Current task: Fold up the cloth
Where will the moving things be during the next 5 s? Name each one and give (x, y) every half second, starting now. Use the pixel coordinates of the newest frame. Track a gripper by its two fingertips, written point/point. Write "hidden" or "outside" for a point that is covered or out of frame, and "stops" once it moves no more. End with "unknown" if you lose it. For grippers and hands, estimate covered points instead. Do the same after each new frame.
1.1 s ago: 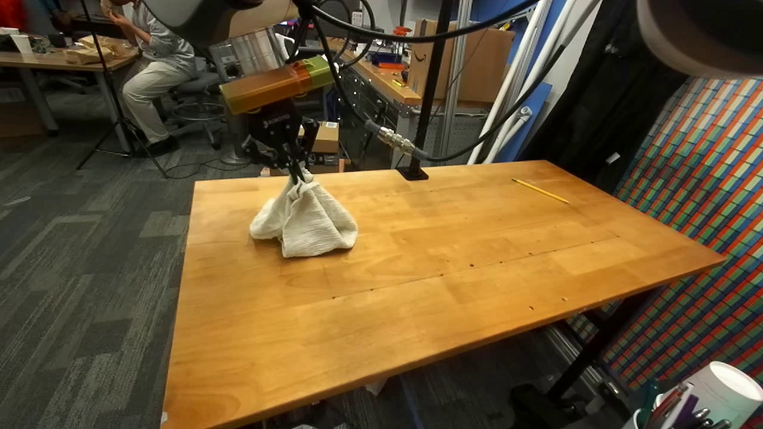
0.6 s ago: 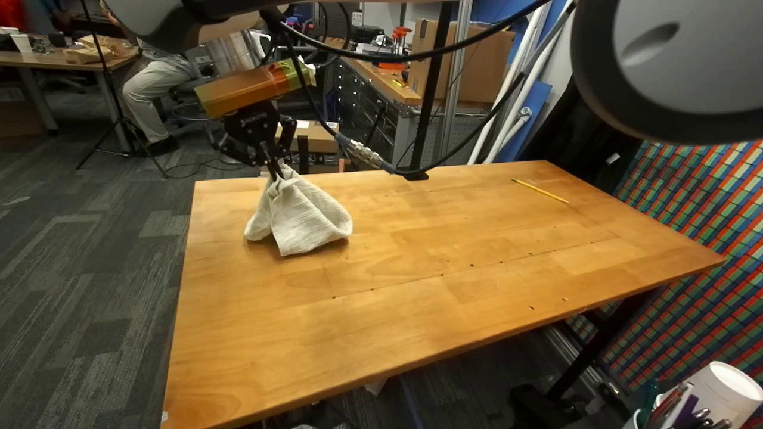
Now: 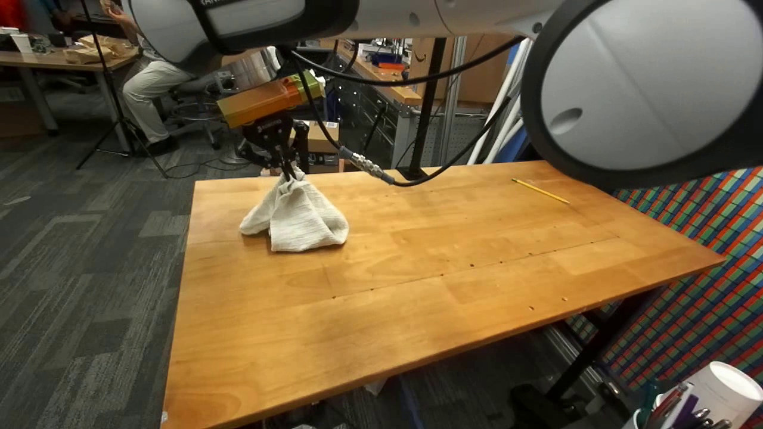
gripper: (294, 178)/(292, 178) (310, 178)/(308, 179) (306, 184)/(304, 185) (300, 190)/(298, 190) (297, 192)/(296, 193) (306, 192)/(291, 198) (322, 177)/(284, 191) (334, 144)/(292, 154) (339, 128)/(292, 132) (362, 126)/(312, 119) (401, 140)/(351, 130)

